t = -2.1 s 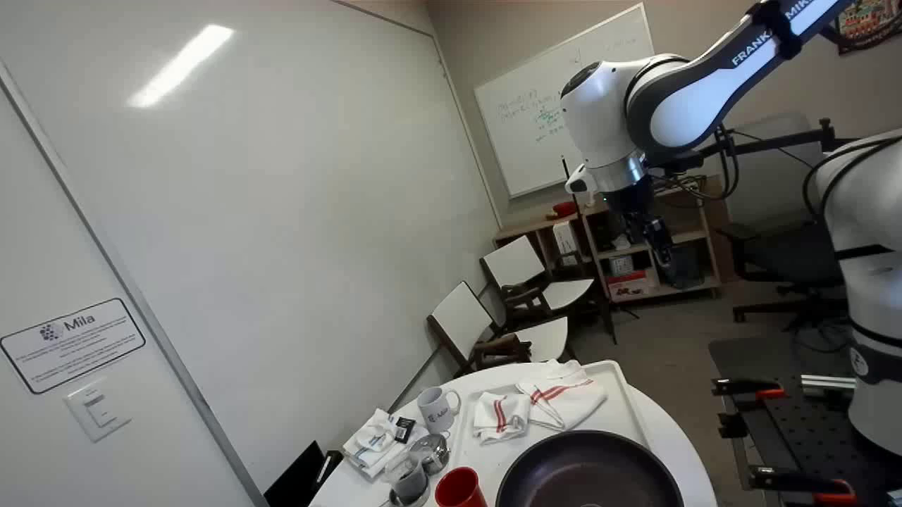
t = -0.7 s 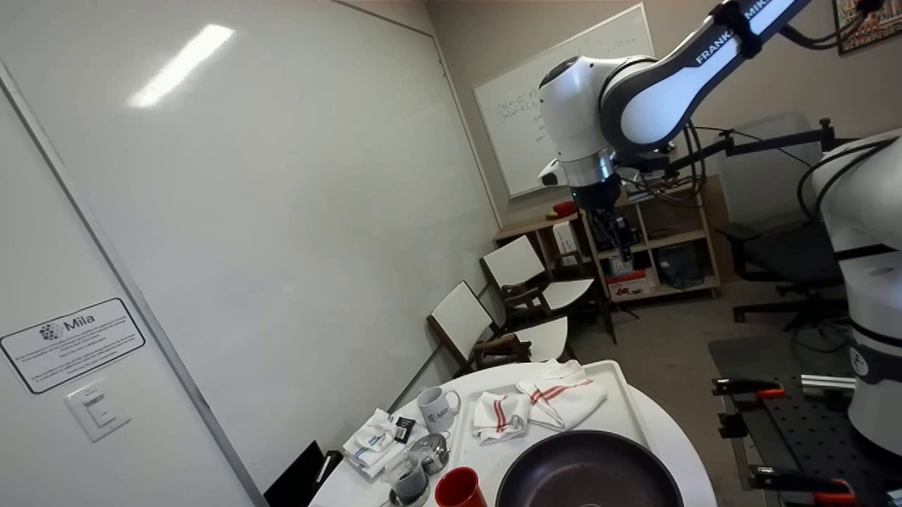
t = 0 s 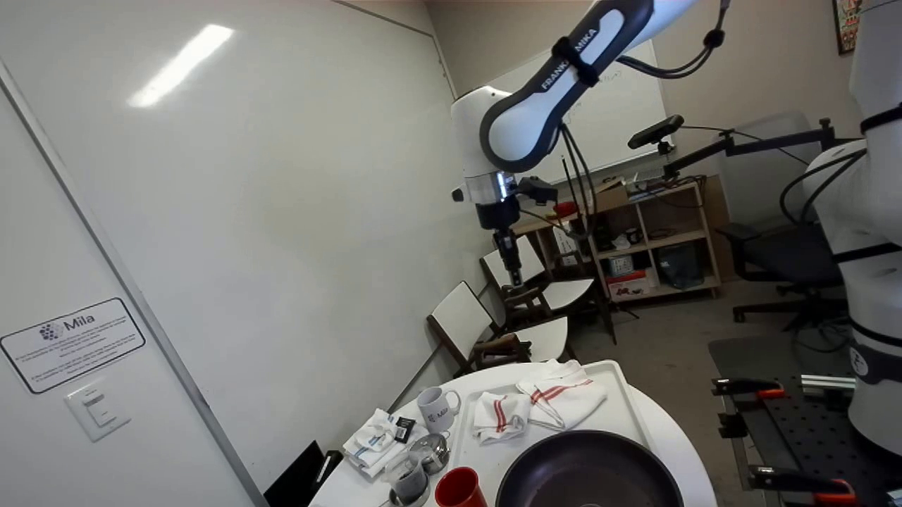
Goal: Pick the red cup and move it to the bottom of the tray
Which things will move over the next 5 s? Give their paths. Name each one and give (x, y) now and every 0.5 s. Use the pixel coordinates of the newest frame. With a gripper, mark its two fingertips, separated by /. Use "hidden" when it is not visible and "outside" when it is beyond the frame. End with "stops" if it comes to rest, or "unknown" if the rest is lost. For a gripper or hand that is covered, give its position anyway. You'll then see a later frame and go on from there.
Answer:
gripper: (513, 267)/(520, 285) (451, 296)/(447, 310) (432, 340)/(422, 357) (445, 383)/(432, 405) (453, 411)/(439, 436) (451, 415)/(437, 441) (462, 425)/(449, 451) (459, 438)/(444, 465) (463, 454)/(449, 482) (467, 459)/(451, 487) (471, 468)/(461, 485)

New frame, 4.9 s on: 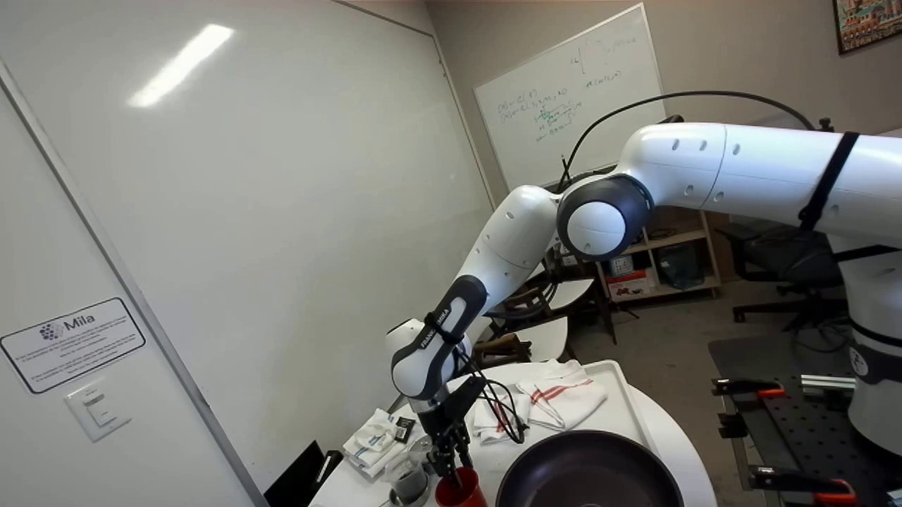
red cup: (461, 496) (458, 491) (456, 486) (441, 458) (467, 435) (518, 429) (552, 412) (582, 396) (601, 395) (612, 400) (617, 404)
gripper: (470, 466)/(460, 486) (468, 477)/(467, 479) (466, 473)/(466, 475) (451, 442)/(450, 444) (473, 420)/(473, 421) (523, 414)/(523, 416) (559, 396)/(558, 397) (590, 384)/(589, 385) (611, 383)/(610, 384) (625, 393)/(624, 394) (627, 390)/(626, 391)

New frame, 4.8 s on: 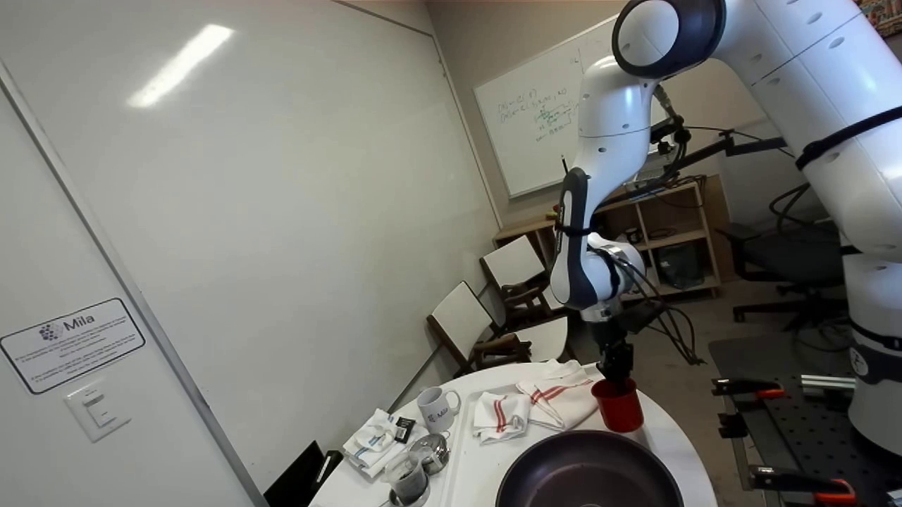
gripper: (628, 393)/(626, 394) (625, 389)/(624, 390) (626, 390)/(625, 391) (626, 390)/(625, 391) (618, 390)/(617, 391) (615, 395)/(614, 397) (616, 398)/(615, 399) (617, 395)/(612, 400) (621, 387)/(605, 403) (619, 378)/(599, 397) (609, 348)/(591, 366)

